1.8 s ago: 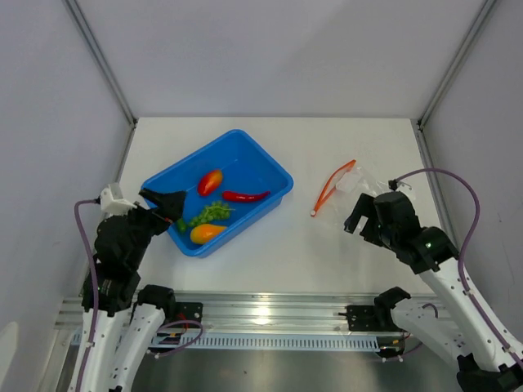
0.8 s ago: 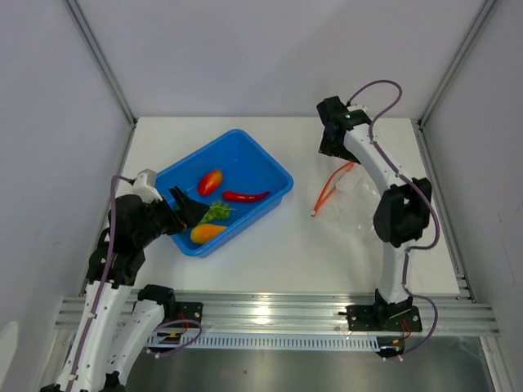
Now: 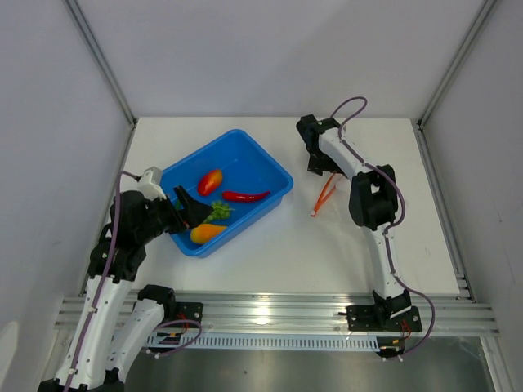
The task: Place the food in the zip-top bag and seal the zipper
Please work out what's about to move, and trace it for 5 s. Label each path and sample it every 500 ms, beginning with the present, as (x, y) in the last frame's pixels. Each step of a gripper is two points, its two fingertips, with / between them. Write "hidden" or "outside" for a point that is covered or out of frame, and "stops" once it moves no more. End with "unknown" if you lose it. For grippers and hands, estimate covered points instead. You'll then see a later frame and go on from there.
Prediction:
clear zip-top bag with orange zipper: (360, 201) (368, 208) (373, 212) (373, 212) (373, 212) (373, 212) (375, 214) (382, 219) (380, 224) (357, 212) (342, 202)
robot's left gripper: (190, 213)/(212, 207) (192, 214)/(213, 207) (194, 210)/(215, 203) (198, 204)/(216, 199) (202, 207)/(219, 203) (205, 208)/(221, 205) (208, 212)/(223, 209) (209, 215)/(225, 213) (206, 215)/(221, 211) (198, 194)/(217, 186) (194, 192)/(216, 184)
robot's right gripper: (325, 175)/(349, 177) (331, 187)/(348, 187) (340, 190)/(340, 190) (340, 182)/(346, 182) (327, 181)/(346, 179) (330, 181)/(345, 179) (339, 192)/(353, 190) (355, 198)/(355, 198) (348, 208)/(348, 208) (323, 197)/(323, 197) (318, 189)/(318, 189)

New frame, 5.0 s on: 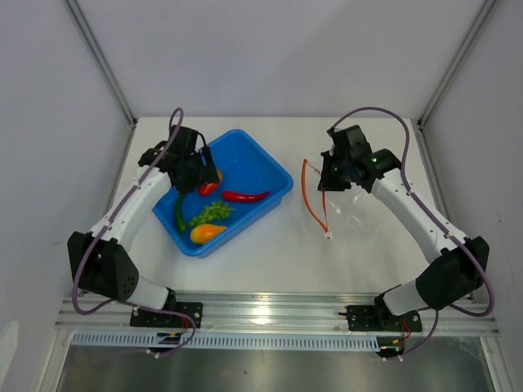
clear zip-top bag with orange zipper: (342, 202) (338, 209) (340, 207) (341, 205) (342, 205) (342, 205) (340, 207) (330, 216) (313, 224) (302, 228) (300, 231)
green grape bunch: (212, 213) (212, 213) (215, 212) (218, 211) (216, 208) (218, 200) (233, 187) (259, 186) (276, 190) (286, 192) (292, 196)
robot's left gripper: (194, 189)/(217, 182) (196, 209)/(216, 204) (214, 209)/(230, 205) (223, 207)/(227, 206) (222, 201)/(222, 201) (216, 175)/(216, 175) (224, 149)/(224, 149) (255, 140)/(255, 140) (279, 142)/(279, 142) (298, 151)/(298, 151) (302, 149)/(302, 149)
robot's right gripper: (319, 188)/(319, 188) (314, 195)/(314, 195) (316, 194)/(316, 194) (319, 193)/(319, 193) (320, 193)/(320, 193) (320, 192)/(320, 192) (321, 192)/(321, 192) (311, 198)/(311, 198) (298, 205)/(298, 205) (300, 213)/(300, 213) (300, 216)/(300, 216)

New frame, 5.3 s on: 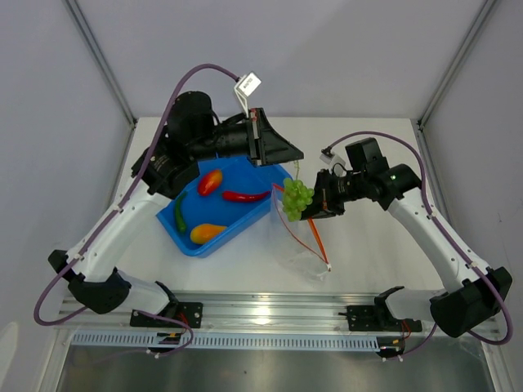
clear zip-top bag with orange zipper: (300, 232) (301, 232) (307, 229) (320, 215) (336, 202) (343, 197) (340, 198) (337, 198) (337, 198) (340, 201) (337, 204)
green grape bunch: (297, 198) (288, 217) (296, 236) (308, 221) (325, 206) (334, 197) (330, 196) (328, 196) (328, 196) (329, 197) (329, 201)
red chili pepper: (244, 197) (244, 197) (244, 197) (244, 197) (244, 197) (244, 197) (244, 197) (244, 197) (241, 195) (242, 189) (241, 170)
robot's left gripper: (303, 154)/(303, 154) (296, 187)/(296, 187) (288, 189)/(299, 193) (247, 168)/(272, 167) (225, 174)/(251, 166) (229, 189)/(251, 173) (232, 198)/(251, 181) (231, 205)/(247, 190) (237, 198)/(242, 193) (234, 192)/(239, 188) (233, 164)/(239, 160)
robot's right gripper: (299, 217)/(299, 217) (302, 212)/(302, 212) (303, 207)/(303, 207) (315, 193)/(315, 193) (342, 170)/(342, 170) (338, 173)/(338, 173) (332, 175)/(332, 175) (330, 175)/(330, 175) (330, 175)/(330, 175) (331, 181)/(331, 181) (325, 186)/(325, 186)

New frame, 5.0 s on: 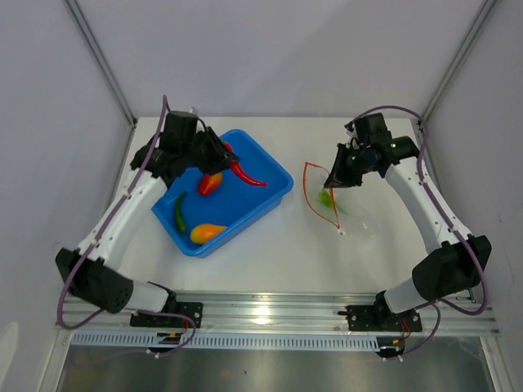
clear zip-top bag with orange zipper: (337, 203) (326, 212) (318, 213) (310, 213) (304, 213) (301, 212) (307, 213) (308, 213) (310, 213) stops
green grape bunch: (329, 201) (314, 209) (308, 215) (300, 219) (294, 215) (292, 212) stops
red chili pepper: (240, 170) (270, 181) (286, 183) (293, 191) (297, 217) (300, 229) (302, 233) stops
robot's left gripper: (233, 164)/(239, 160) (264, 172)/(270, 170) (278, 167)/(286, 166) (287, 178)/(295, 178) (284, 196)/(298, 196) (271, 192)/(299, 196) (227, 178)/(256, 172) (206, 183)/(234, 174) (198, 210)/(224, 196) (200, 234)/(225, 221) (203, 235)/(226, 222)
robot's right gripper: (325, 186)/(325, 186) (317, 187)/(317, 187) (311, 191)/(311, 191) (305, 185)/(305, 185) (303, 183)/(303, 183) (307, 184)/(307, 184) (316, 191)/(316, 191) stops

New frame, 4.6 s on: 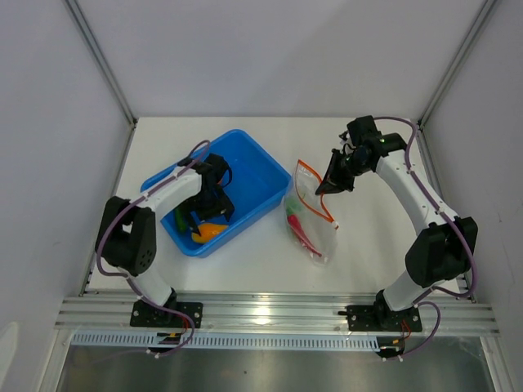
red chili pepper: (302, 234) (302, 235) (302, 235) (302, 236) (302, 235) (299, 237) (302, 239) (305, 243) stops
yellow-orange mango: (208, 233) (212, 227) (216, 221) (219, 213) (215, 187) (264, 175) (286, 180) (296, 193) (298, 193) (297, 202) (300, 222)
robot's left gripper: (200, 234)/(225, 221) (203, 235)/(226, 222) (207, 229)/(226, 218) (210, 216)/(226, 208) (205, 185)/(222, 175) (263, 168)/(279, 164) (285, 171)/(304, 171) (291, 186)/(311, 187) (292, 185)/(312, 186) (290, 197)/(309, 198) (275, 193)/(303, 199)

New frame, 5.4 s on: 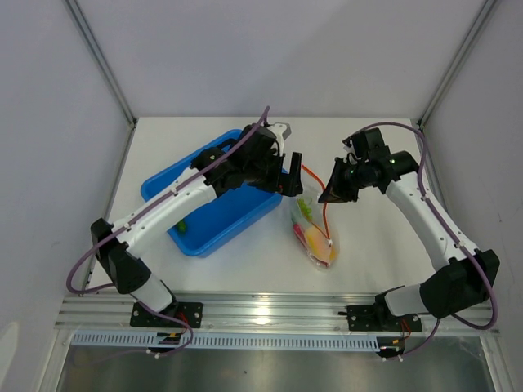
clear zip-top bag with orange zipper: (314, 218) (317, 212) (319, 211) (319, 211) (319, 210) (319, 210) (320, 208) (322, 209) (323, 212) (324, 214) (321, 220)
red chili pepper: (307, 246) (311, 240) (316, 236) (321, 234) (324, 231) (324, 231) (324, 233) (323, 235) (322, 239) (321, 241) (316, 248)
yellow-orange mango: (320, 245) (323, 237) (327, 234) (331, 230) (332, 225) (332, 225) (332, 227) (333, 229) (332, 235) (332, 237) (326, 245)
robot's left gripper: (272, 183)/(300, 189) (221, 192)/(249, 195) (203, 201)/(230, 203) (200, 188)/(225, 189) (197, 185)/(222, 186) (198, 184)/(218, 184) (196, 186)/(220, 186) (197, 183)/(220, 183) (206, 184)/(212, 184) (204, 181)/(229, 176) (207, 178)/(230, 168)
robot's right gripper: (320, 200)/(320, 200) (322, 188)/(322, 188) (323, 188)/(323, 188) (316, 197)/(316, 197) (315, 191)/(315, 191) (315, 191)/(315, 191) (317, 187)/(317, 187) (320, 185)/(320, 185) (324, 189)/(324, 189) (323, 191)/(323, 191) (324, 198)/(324, 198)

